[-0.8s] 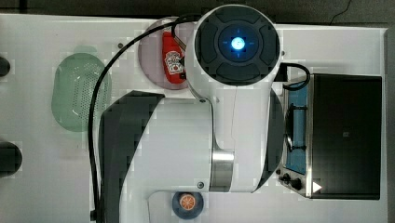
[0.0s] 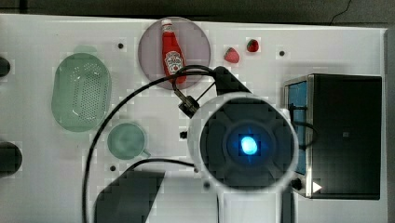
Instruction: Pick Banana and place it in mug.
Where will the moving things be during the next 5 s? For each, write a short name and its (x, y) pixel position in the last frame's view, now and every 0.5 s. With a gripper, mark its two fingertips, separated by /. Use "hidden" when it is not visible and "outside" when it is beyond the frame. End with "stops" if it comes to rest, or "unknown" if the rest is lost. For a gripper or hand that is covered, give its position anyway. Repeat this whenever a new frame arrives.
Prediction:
peeled yellow toy banana: hidden hidden hidden hidden hidden hidden hidden hidden hidden (136, 146) (124, 144)
gripper: (228, 145)/(196, 114) (227, 146)/(199, 132) (221, 142)/(193, 141) (219, 127)/(194, 132) (219, 138)/(197, 143) (215, 129)/(203, 132) (218, 139)/(205, 142) (222, 132)/(205, 135) (179, 132)/(161, 134) (129, 155)/(115, 157) (120, 135)/(106, 136)

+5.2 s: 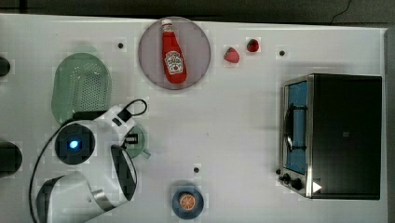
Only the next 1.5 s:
gripper: (125, 139)/(111, 140) (137, 151)/(116, 152) (141, 145)/(112, 145) (191, 125)/(153, 112)

